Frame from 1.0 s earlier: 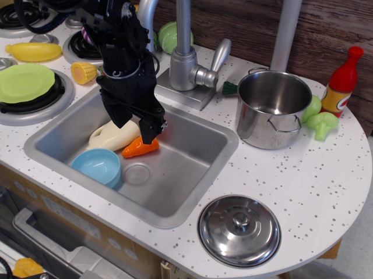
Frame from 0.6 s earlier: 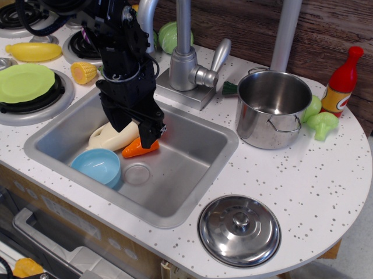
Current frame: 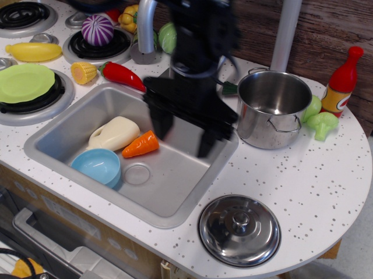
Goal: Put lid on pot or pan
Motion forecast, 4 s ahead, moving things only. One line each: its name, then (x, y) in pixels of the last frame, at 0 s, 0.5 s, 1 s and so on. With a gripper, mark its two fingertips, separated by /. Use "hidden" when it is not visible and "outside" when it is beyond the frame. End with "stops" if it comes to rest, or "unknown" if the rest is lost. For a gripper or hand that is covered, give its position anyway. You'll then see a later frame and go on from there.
steel pot lid: (240, 231) (240, 231) (240, 231) (240, 231) (237, 230) (229, 223) (241, 157) (265, 92) (273, 87)
black robot gripper: (161, 138)/(202, 157) (199, 185)/(245, 204) (211, 212)/(254, 231) (212, 220)/(256, 238) (223, 228)/(248, 235) (219, 221)/(240, 228) (231, 153)/(251, 159) (257, 87)/(273, 92) (266, 81)/(280, 85)

